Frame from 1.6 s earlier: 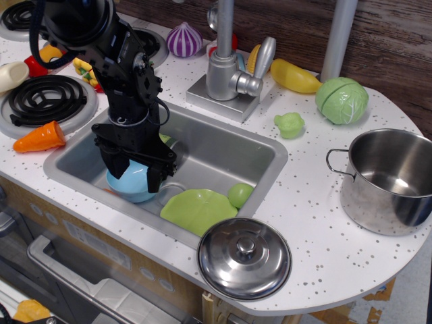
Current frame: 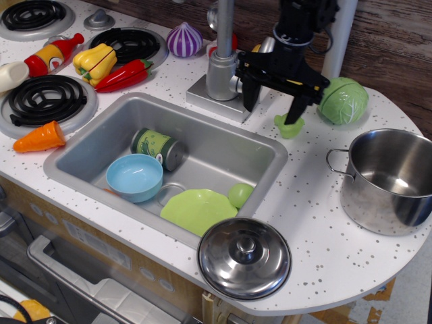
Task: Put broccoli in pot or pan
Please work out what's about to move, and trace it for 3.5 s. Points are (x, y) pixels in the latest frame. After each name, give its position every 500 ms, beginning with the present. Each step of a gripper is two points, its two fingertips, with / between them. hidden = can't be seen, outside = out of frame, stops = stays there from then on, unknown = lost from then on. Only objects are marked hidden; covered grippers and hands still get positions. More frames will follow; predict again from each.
green toy broccoli: (290, 125) (287, 124) (285, 123) (282, 123) (288, 114) (310, 90) (358, 108) (406, 117)
black robot gripper: (248, 110)/(289, 124) (254, 112)/(293, 125) (259, 116)/(297, 128) (261, 125)/(297, 134) (266, 120)/(303, 128) (285, 98)/(325, 106) (330, 118)/(375, 125) (376, 129)/(423, 136)

